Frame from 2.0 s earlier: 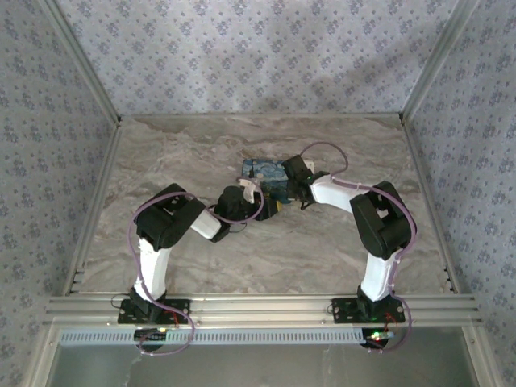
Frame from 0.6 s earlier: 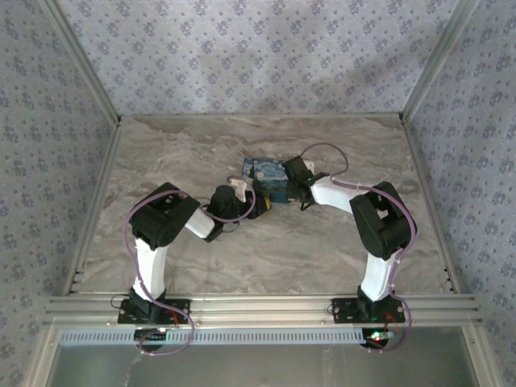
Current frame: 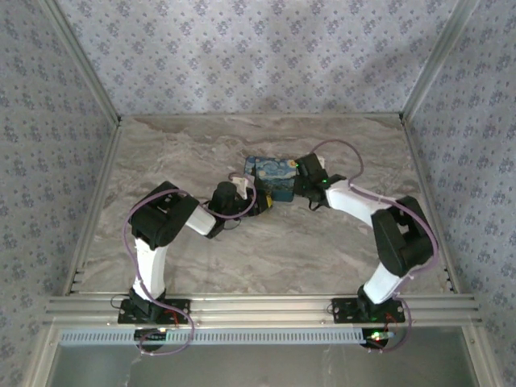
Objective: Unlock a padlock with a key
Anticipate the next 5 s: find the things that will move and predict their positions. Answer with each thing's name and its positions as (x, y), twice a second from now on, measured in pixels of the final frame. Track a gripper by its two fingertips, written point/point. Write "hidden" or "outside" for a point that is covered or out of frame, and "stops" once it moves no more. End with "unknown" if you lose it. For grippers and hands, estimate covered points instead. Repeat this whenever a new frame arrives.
small metal key: hidden hidden (268, 207) (269, 205) (271, 202) (273, 200) stops
robot's left gripper: (270, 199)/(271, 199) (270, 200)/(270, 199) (270, 195)/(270, 195) (271, 191)/(271, 190) (272, 186)/(272, 185) stops
robot's right gripper: (306, 182)/(306, 182) (311, 188)/(312, 188) (305, 198)/(305, 198) (292, 200)/(293, 200) (284, 201)/(284, 202) (279, 198)/(279, 198) stops

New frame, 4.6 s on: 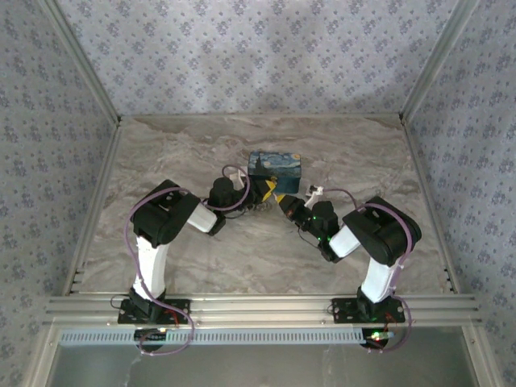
small blue padlock: (272, 193) (272, 192) (272, 192) (272, 192) (271, 188) (270, 184) (268, 183) stops
small metal key: (275, 198) (275, 198) (275, 197) (276, 196) (275, 192) (274, 190) (272, 189) (272, 188) stops
robot's left gripper: (274, 184)/(274, 183) (273, 184)/(274, 183) (273, 183)/(273, 182) (274, 183)/(274, 183) (273, 180)/(273, 179) (272, 177)/(272, 177) (269, 175)/(269, 175) stops
robot's right gripper: (280, 195)/(280, 195) (281, 194)/(281, 195) (281, 194)/(281, 195) (282, 193)/(282, 193) (280, 189)/(280, 190) (278, 187)/(278, 187) (276, 185)/(276, 185) (277, 185)/(277, 185) (277, 183)/(277, 183) (276, 179)/(276, 179) (274, 179)/(274, 179)

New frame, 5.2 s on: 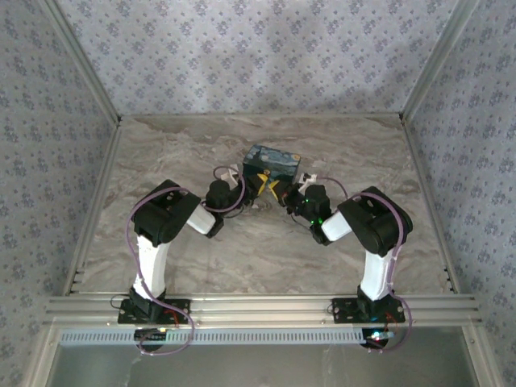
small blue padlock: (265, 183) (269, 193) (269, 195) (268, 196) (267, 198) hidden hidden (269, 198) (270, 200) hidden hidden
small metal key: (268, 187) (272, 200) (271, 202) (271, 203) hidden hidden hidden hidden hidden hidden hidden
robot's left gripper: (266, 177)/(267, 176) (269, 186)/(269, 186) (269, 188)/(269, 188) (270, 188)/(270, 188) (270, 189)/(270, 189) (269, 189)/(270, 188) (269, 190)/(269, 189) (268, 194)/(268, 193) (265, 204)/(267, 200) (259, 206)/(263, 201) (238, 196)/(245, 191)
robot's right gripper: (273, 182)/(273, 182) (281, 195)/(283, 200) (279, 191)/(286, 194) (273, 198)/(282, 197) (269, 199)/(276, 196) (269, 199)/(273, 197) (268, 200)/(275, 197) (275, 204)/(283, 201) (278, 202)/(284, 201) (280, 194)/(288, 192) (268, 203)/(278, 200)

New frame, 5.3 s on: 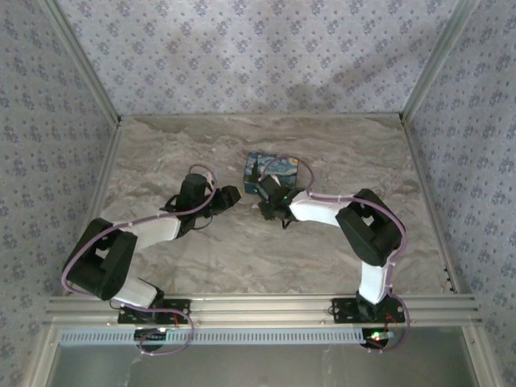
robot's left gripper: (232, 196)/(240, 191) (232, 196)/(239, 191) (229, 195)/(237, 190) (226, 175)/(234, 169) (232, 174)/(240, 169) (237, 171)/(245, 166) (237, 173)/(245, 168) (225, 177)/(236, 171) (209, 191)/(230, 183) (202, 207)/(225, 202) (202, 207)/(226, 202)
robot's right gripper: (267, 206)/(277, 202) (268, 205)/(273, 204) (273, 205)/(274, 205) (276, 203)/(277, 202) (276, 201)/(276, 201) (271, 199)/(271, 198) (264, 197)/(264, 197) (269, 199)/(269, 198) (295, 200)/(295, 200) (335, 211)/(336, 211) (335, 212)/(335, 212)

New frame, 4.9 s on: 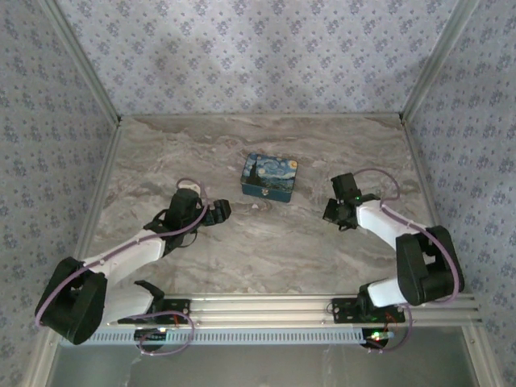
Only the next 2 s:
robot's left gripper: (202, 207)/(226, 202) (200, 207)/(225, 202) (186, 193)/(212, 186) (133, 186)/(162, 178) (137, 186)/(165, 181)
robot's right gripper: (335, 214)/(336, 214) (332, 208)/(339, 211) (335, 191)/(362, 201) (357, 179)/(386, 186) (358, 187)/(386, 193)

